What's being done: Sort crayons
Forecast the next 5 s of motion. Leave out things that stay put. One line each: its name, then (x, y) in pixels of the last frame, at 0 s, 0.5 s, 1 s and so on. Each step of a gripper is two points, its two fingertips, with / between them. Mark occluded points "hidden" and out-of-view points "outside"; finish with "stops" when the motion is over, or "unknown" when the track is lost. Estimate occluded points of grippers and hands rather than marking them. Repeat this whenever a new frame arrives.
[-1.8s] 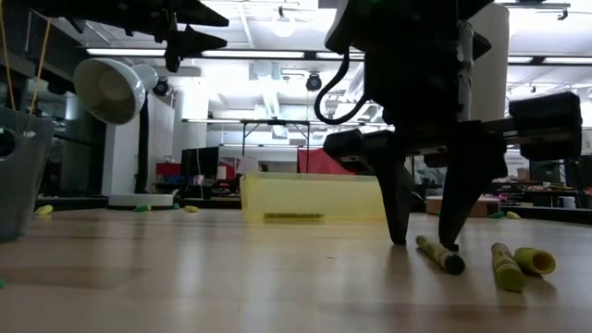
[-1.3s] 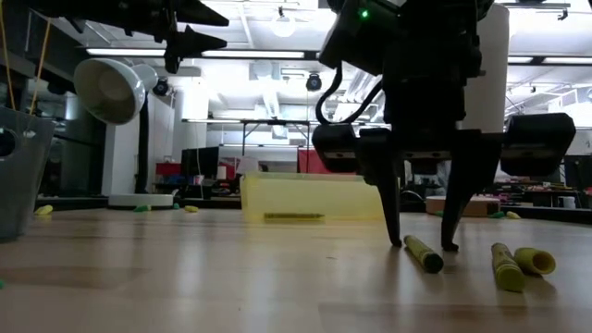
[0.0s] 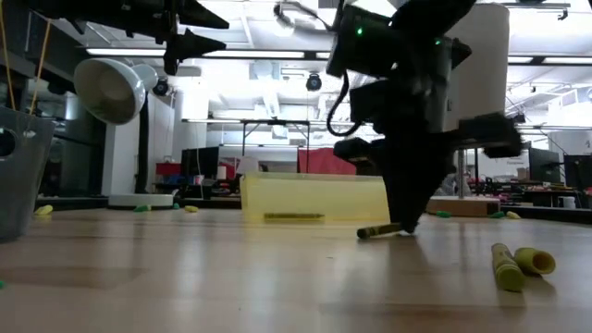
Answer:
robot's left gripper: (226, 46)/(229, 29) (226, 49)/(229, 32) (226, 48)/(229, 31) (232, 17)/(232, 4) (232, 12)/outside (232, 13)/outside (232, 16)/outside stops
robot's right gripper: (398, 231)/(398, 231) (455, 207)/(455, 207) (332, 73)/(332, 73) outside outside (316, 1)/(316, 1) (317, 4)/(317, 4) (317, 32)/(317, 32) (338, 147)/(338, 147) (349, 199)/(349, 199) (345, 199)/(350, 199)

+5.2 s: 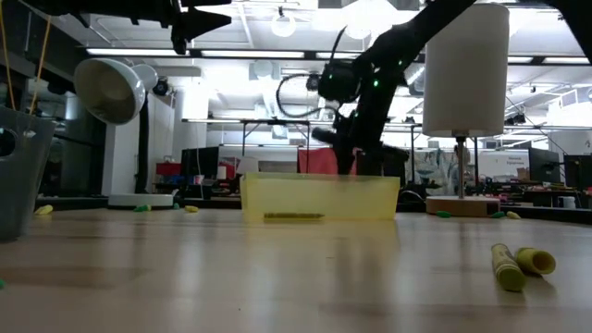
yellow crayon: (506, 267) (506, 267) (506, 267) (506, 267) (506, 267) (506, 267) (506, 267) (494, 267) (480, 266) (465, 265) (396, 243)
yellow marker cap: (535, 261) (535, 261) (535, 261) (535, 261) (535, 261) (535, 261) (535, 261) (531, 261) (526, 260) (521, 260) (521, 260)
robot's right gripper: (341, 187)/(354, 189) (332, 59)/(342, 74) (336, 3)/(340, 28) (338, 7)/(336, 30) (431, 104)/(390, 115) (468, 169)/(410, 177) (547, 212)/(467, 216) (560, 263)/(477, 260) (550, 287)/(460, 275) (493, 299)/(469, 294) (437, 282)/(436, 282)

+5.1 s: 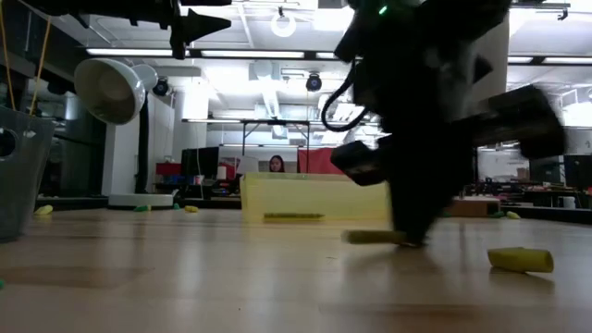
yellow crayon: (381, 238) (384, 225) hidden hidden hidden hidden hidden hidden hidden hidden hidden
robot's left gripper: (231, 23)/(232, 4) (230, 28)/(233, 10) (230, 19)/(232, 2) outside outside outside outside (236, 5)/outside (236, 7)/outside stops
robot's right gripper: (408, 265)/(407, 265) (406, 240)/(406, 240) (333, 113)/(333, 113) outside outside (302, 6)/(302, 6) (302, 14)/(302, 14) (287, 118)/(287, 118) (291, 187)/(291, 187) (309, 202)/(309, 202) (292, 211)/(292, 211)

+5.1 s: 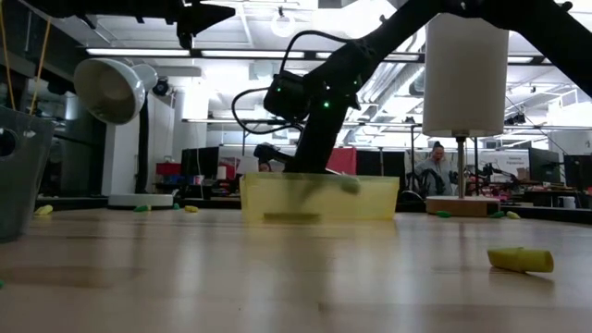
robot's left gripper: (236, 11)/outside (236, 14)/outside (236, 14)/outside (236, 14)/outside (230, 4)/outside outside outside outside outside (156, 3)/(156, 3) (156, 4)/(156, 4)
robot's right gripper: (293, 211)/(293, 211) (300, 212)/(300, 212) (292, 209)/(303, 213) (286, 158)/(304, 166) (331, 98)/(343, 103) (361, 44)/(367, 66) outside/(364, 12) outside outside outside (474, 22)/(474, 22)

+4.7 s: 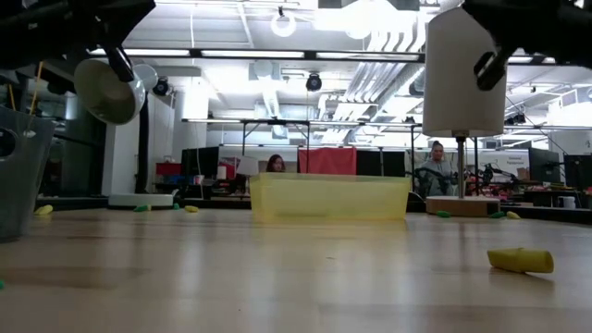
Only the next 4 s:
robot's left gripper: (156, 4)/(156, 4) (157, 6)/(157, 5) (156, 88)/(156, 87) (151, 78)/(150, 78) stops
robot's right gripper: (462, 4)/(462, 4) (468, 51)/(468, 51) (479, 127)/(479, 127) (483, 60)/(483, 60) (481, 64)/(481, 64) (482, 72)/(482, 72) stops

